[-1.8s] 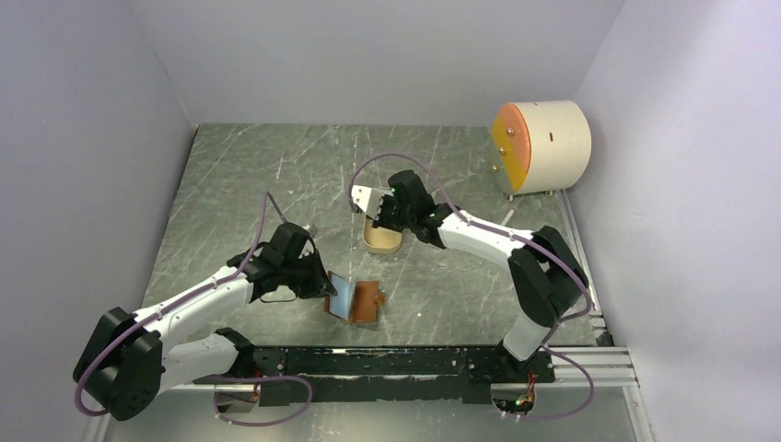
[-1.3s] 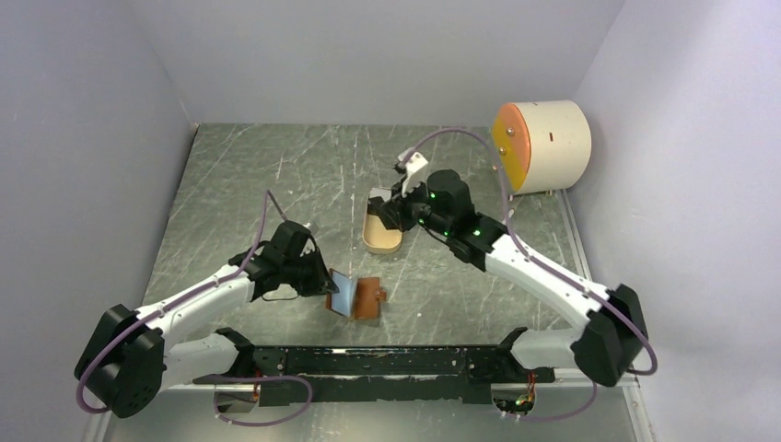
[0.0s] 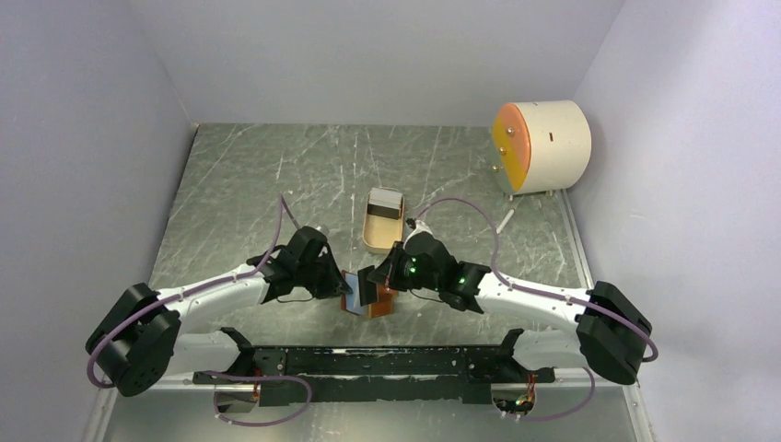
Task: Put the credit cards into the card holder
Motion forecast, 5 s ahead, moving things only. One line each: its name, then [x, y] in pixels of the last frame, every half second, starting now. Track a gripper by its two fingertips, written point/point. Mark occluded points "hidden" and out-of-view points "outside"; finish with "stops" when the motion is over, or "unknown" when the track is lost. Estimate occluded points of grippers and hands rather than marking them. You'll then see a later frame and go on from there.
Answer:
black credit card: [367, 286] [361, 280] [384, 298] [378, 300] [376, 299] [376, 299] [378, 301] [376, 303] stops
robot's left gripper: [350, 291]/[351, 291] [348, 283]/[349, 283] [346, 301]/[349, 299] [339, 307]/[344, 305] [344, 304]/[345, 304] stops
robot's right gripper: [369, 277]/[369, 277] [364, 271]/[364, 271] [387, 289]/[388, 289] [379, 290]/[379, 290] [378, 290]/[378, 290] [378, 291]/[378, 291] [380, 294]/[381, 294] [377, 295]/[377, 295] [370, 288]/[380, 293] [376, 290]/[386, 293] [379, 295]/[382, 296]

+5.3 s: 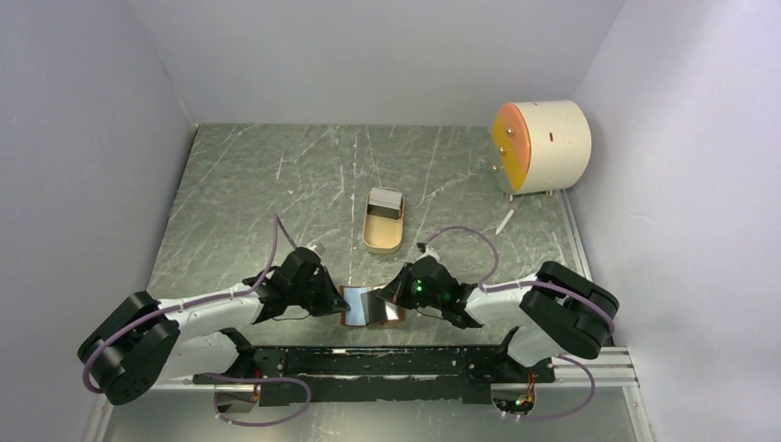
robot's left gripper: [349, 307]/[349, 307] [352, 308]/[353, 308] [353, 308]/[355, 307] [353, 308]/[355, 307] [352, 308]/[355, 307] [355, 303]/[357, 302] [355, 303]/[358, 302] [358, 300]/[358, 300] [360, 301]/[361, 300] stops

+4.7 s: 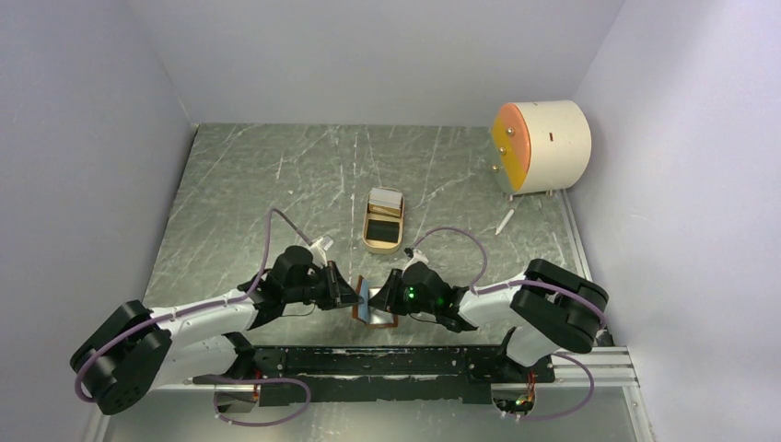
robot's right gripper: [369, 302]/[373, 303] [373, 299]/[381, 300] [379, 299]/[385, 300] [378, 297]/[384, 298] [376, 297]/[380, 297] [381, 296]/[388, 296] [386, 250]/[402, 247] [382, 208]/[400, 194] [384, 213]/[395, 192] stops

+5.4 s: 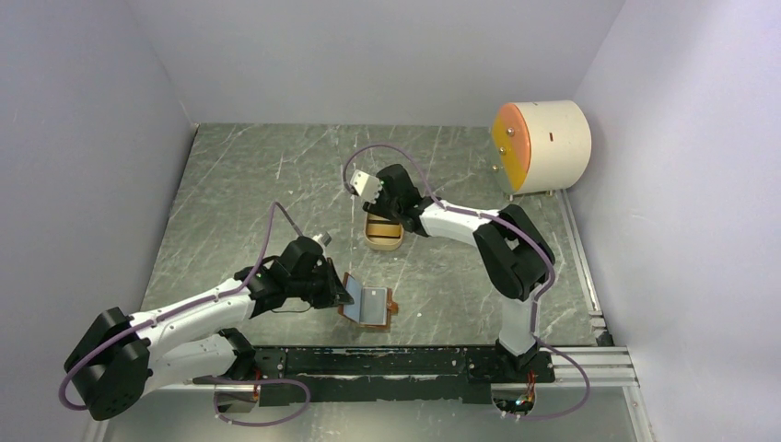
gold credit card: hidden hidden [383, 212] [382, 215] [383, 264] [382, 285] [382, 294] [381, 296] stops
robot's right gripper: [387, 205]/[395, 188] [389, 201]/[393, 194] [389, 201]/[389, 201] [388, 208]/[388, 208] [386, 274]/[386, 274] [387, 293]/[387, 293] [384, 295]/[384, 295] [383, 297]/[383, 297] [382, 302]/[382, 302] stops

